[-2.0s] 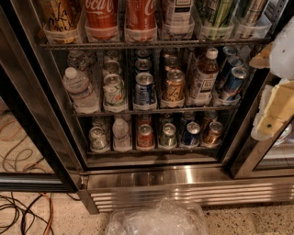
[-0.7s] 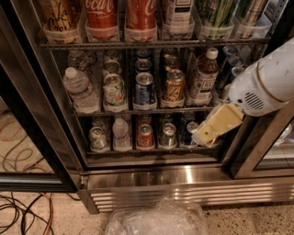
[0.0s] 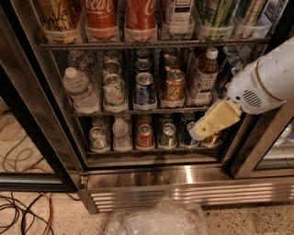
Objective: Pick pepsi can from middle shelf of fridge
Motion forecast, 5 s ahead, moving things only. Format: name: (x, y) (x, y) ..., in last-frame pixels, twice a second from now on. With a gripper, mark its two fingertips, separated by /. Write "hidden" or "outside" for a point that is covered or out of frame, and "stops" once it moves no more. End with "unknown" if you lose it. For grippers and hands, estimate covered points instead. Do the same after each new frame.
robot gripper with yellow fingers: (192, 135)/(223, 93) (179, 126)/(222, 93) (162, 115)/(209, 91) (151, 114)/(200, 92) (140, 113)/(191, 92) (129, 115)/(184, 95) (118, 122)/(181, 100) (127, 122)/(192, 103) (121, 119)/(186, 102) (92, 112)/(155, 96) (85, 120)/(152, 100)

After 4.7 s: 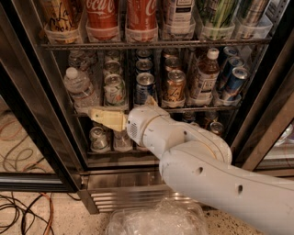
robot gripper with yellow fingers: (87, 112)/(150, 97) (85, 124)/(153, 101) (76, 131)/(151, 105) (68, 133)/(148, 108) (69, 135)/(149, 111) (79, 132)/(153, 115) (86, 119)/(152, 111) (90, 115)/(154, 108) (106, 102)/(162, 98) (123, 90)/(167, 91) (132, 86)/(166, 89)

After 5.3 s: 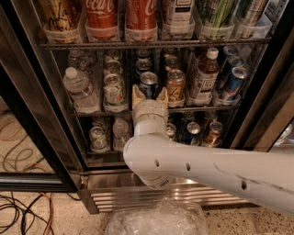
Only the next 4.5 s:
blue Pepsi can: (148, 89) (147, 89) (146, 87) (145, 85) (146, 86) (148, 84) (152, 78) (159, 72) (170, 66) (177, 62)
second blue Pepsi can: (144, 76) (144, 76) (143, 74) (142, 72) (142, 72) (143, 75) (143, 82) (143, 89) stops
robot gripper with yellow fingers: (135, 86)/(165, 88) (133, 83)/(162, 85) (132, 79)/(160, 81) (132, 77)/(159, 78) (133, 78)/(160, 79) (135, 76)/(162, 78) (139, 68)/(168, 73) (144, 62)/(175, 67) (157, 53)/(187, 60) (166, 46)/(195, 56)

